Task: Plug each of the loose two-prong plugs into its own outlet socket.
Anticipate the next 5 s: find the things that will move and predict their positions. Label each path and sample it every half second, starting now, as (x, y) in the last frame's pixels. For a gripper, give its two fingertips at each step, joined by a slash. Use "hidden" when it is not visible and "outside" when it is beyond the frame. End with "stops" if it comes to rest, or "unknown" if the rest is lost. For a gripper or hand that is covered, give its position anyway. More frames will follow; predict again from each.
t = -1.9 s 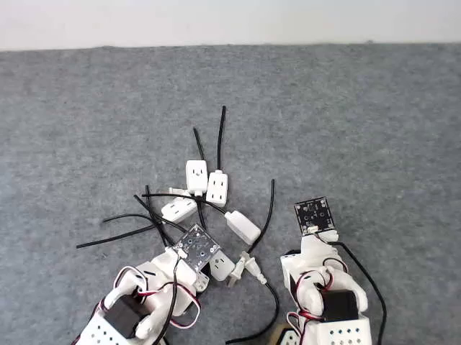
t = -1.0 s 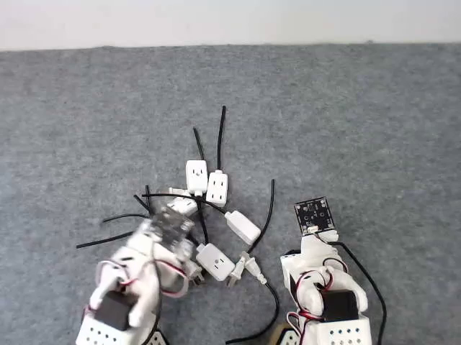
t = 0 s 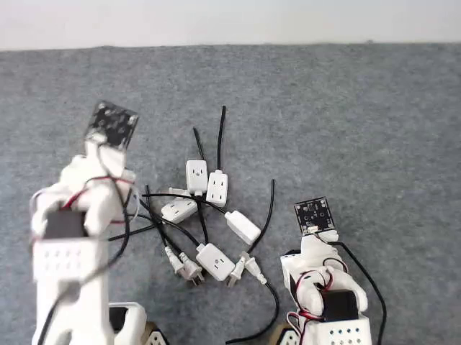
left gripper: (110, 178)/(115, 180) (119, 199)/(134, 201) (120, 205)/(155, 205) (120, 208)/(177, 206) (120, 208)/(187, 206) (120, 208)/(189, 206) (120, 208)/(192, 206) (120, 208)/(193, 206) (120, 208)/(193, 206) (120, 208)/(193, 206) (116, 208)/(188, 203)
right gripper: (306, 254)/(311, 254) (306, 254)/(311, 254) (304, 255)/(309, 254) (301, 256)/(306, 254) (305, 241)/(310, 239) (313, 215)/(319, 214) (322, 189)/(327, 189) (360, 146)/(387, 141) (329, 168)/(363, 152) (259, 220)/(283, 199) (236, 235)/(255, 215)

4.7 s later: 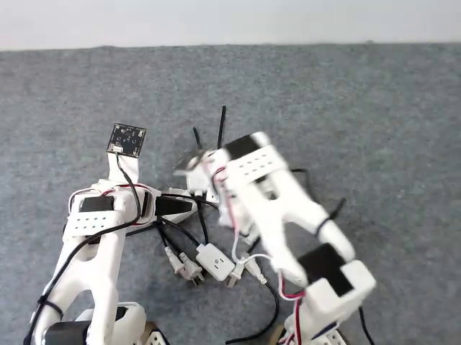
white outlet socket with black cord: (236, 223) (236, 223) (235, 224) (235, 225) (249, 214) (272, 195) (277, 188) (285, 181) (291, 177) stops
left gripper: (120, 208)/(193, 206) (113, 207)/(185, 200) (107, 206)/(177, 194) (102, 205)/(170, 189) stops
right gripper: (236, 234)/(257, 213) (236, 236)/(254, 216) (235, 237)/(251, 219) (235, 238)/(249, 221) (250, 229)/(265, 213) (273, 212)/(290, 197) (276, 203)/(294, 190) (277, 202)/(303, 184) (267, 213)/(295, 193) (255, 239)/(278, 219) (245, 271)/(264, 248)

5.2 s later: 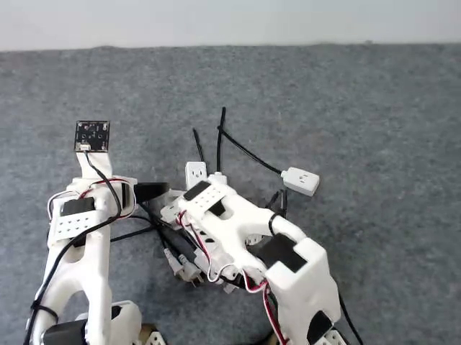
white outlet socket with black cord: (205, 258) (205, 253) (204, 247) (203, 243) stops
white two-prong plug with black cord: (256, 254) (257, 257) (258, 261) (263, 262) (283, 254) (305, 241) (315, 236) (314, 240) (313, 243) (310, 239) (310, 239)
white two-prong plug with curved black cord: (266, 300) (267, 300) (267, 301) (270, 300) (281, 294) (297, 282) (304, 276) (300, 279) (297, 282) (297, 284) (297, 287)
right gripper: (241, 283)/(259, 259) (243, 281)/(257, 262) (246, 279)/(255, 264) (252, 274)/(257, 264) (272, 261)/(276, 252) (296, 247)/(300, 237) (303, 243)/(307, 231) (294, 248)/(299, 232) (285, 251)/(289, 231) (275, 249)/(277, 225) (276, 253)/(279, 226)

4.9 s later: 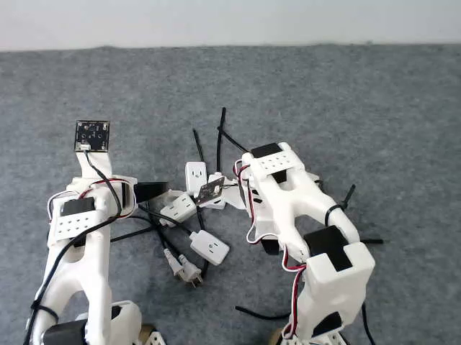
white two-prong plug with black cord: (310, 239) (310, 239) (310, 239) (309, 250) (308, 257) hidden (307, 260) (306, 268) (306, 275) (306, 275) (307, 266)
white two-prong plug with curved black cord: (297, 287) (297, 288) (297, 289) (295, 297) (294, 303) (291, 306) stops
right gripper: (275, 253)/(278, 225) (279, 255)/(281, 230) (280, 256)/(281, 233) (279, 258)/(280, 242) (279, 260)/(279, 248) (280, 249)/(281, 238) (283, 251)/(284, 240) (282, 266)/(283, 255) (280, 273)/(281, 263) (279, 274)/(281, 263) (281, 264)/(282, 254)

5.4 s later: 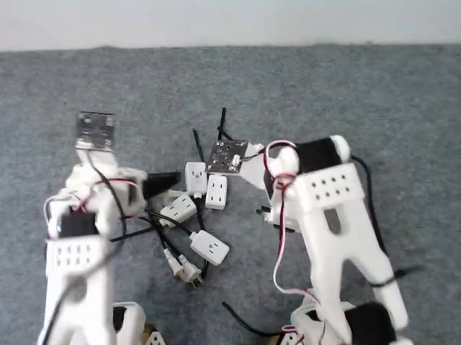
white two-prong plug with black cord: (311, 231) (313, 220) hidden hidden hidden hidden hidden hidden hidden hidden (295, 248)
left gripper: (103, 184)/(181, 175) (153, 175)/(226, 238) (156, 179)/(227, 246) (145, 171)/(209, 239) (145, 172)/(208, 241) (141, 177)/(206, 249) (152, 184)/(215, 253) (156, 184)/(218, 251) (148, 185)/(217, 252) (154, 184)/(214, 253) (158, 183)/(213, 252)
right gripper: (286, 227)/(287, 216) (284, 216)/(287, 204) (258, 232)/(260, 219) (241, 248)/(243, 235) (248, 252)/(250, 239) (251, 248)/(252, 236) (251, 247)/(253, 234) (252, 246)/(253, 233) (250, 249)/(251, 237) (247, 253)/(249, 241) (249, 249)/(250, 237)

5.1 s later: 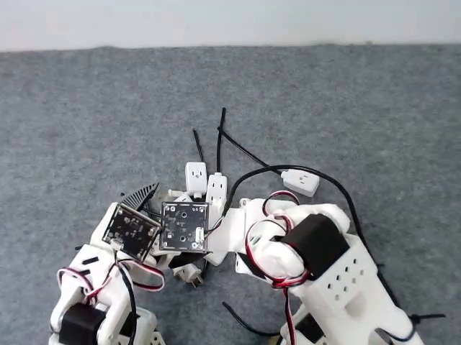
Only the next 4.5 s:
white outlet socket with black cord: (292, 177) (292, 177) (292, 177) (292, 177) hidden hidden (292, 179) (289, 176) (285, 173) (280, 170)
white two-prong plug with black cord: (295, 248) (295, 249) (295, 249) hidden (292, 167) (319, 166) (346, 165) (345, 161) (337, 155) (329, 149)
left gripper: (158, 183)/(212, 252) (159, 182)/(212, 252) (151, 177)/(211, 235) (129, 168)/(199, 200) (116, 164)/(184, 184) stops
right gripper: (249, 248)/(251, 236) (249, 248)/(251, 236) (250, 231)/(252, 218) (251, 193)/(252, 181) (265, 177)/(263, 166) (295, 180)/(292, 169) (326, 182)/(321, 173) (327, 175)/(324, 165) (320, 165)/(319, 155) (314, 155)/(315, 145)

